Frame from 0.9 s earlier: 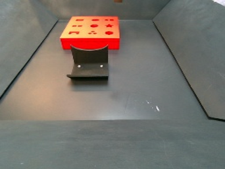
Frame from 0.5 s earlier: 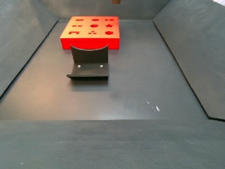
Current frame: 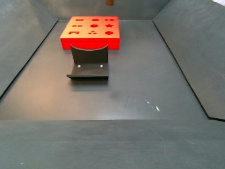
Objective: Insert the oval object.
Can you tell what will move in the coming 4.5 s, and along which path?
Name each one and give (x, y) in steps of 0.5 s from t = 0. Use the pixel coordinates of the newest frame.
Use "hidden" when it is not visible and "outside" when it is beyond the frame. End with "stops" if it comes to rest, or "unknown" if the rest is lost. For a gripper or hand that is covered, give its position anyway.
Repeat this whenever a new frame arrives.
brown oval peg: (110, 2) (106, 3) (103, 4) (97, 4) (93, 4) (92, 6) (92, 8) (94, 9) (95, 10) (96, 10)

